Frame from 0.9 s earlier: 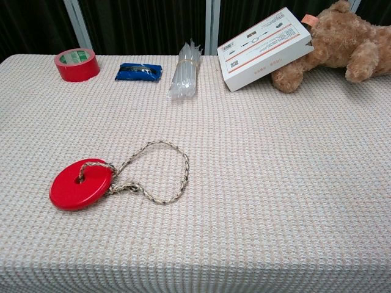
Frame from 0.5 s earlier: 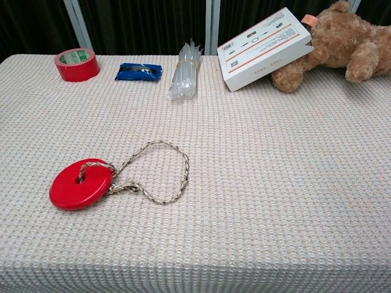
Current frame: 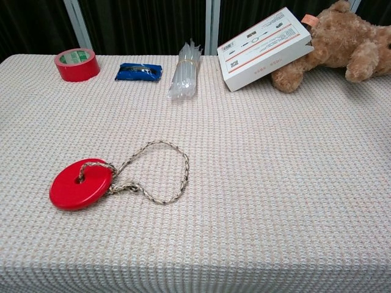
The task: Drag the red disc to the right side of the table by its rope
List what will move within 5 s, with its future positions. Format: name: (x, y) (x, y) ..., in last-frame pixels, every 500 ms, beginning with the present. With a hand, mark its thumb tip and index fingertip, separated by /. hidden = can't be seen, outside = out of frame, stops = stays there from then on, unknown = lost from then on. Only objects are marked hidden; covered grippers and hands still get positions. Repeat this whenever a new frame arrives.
red disc: (81, 184) (81, 184) (81, 184) (81, 184) (81, 184) (81, 184) (81, 184) (85, 183) (153, 171) (276, 151) (359, 146)
braided rope loop: (141, 173) (141, 173) (141, 173) (141, 173) (141, 173) (143, 173) (147, 168) (158, 156) (227, 140) (338, 135) hidden
five-fingered robot hand: outside (253, 159)/(199, 84) (184, 159)/(144, 105) (172, 165)/(134, 116) (163, 165)/(130, 123) (163, 160)/(147, 144) (165, 149)/(161, 145) (205, 132)/(203, 130) (244, 116)/(242, 114) outside outside

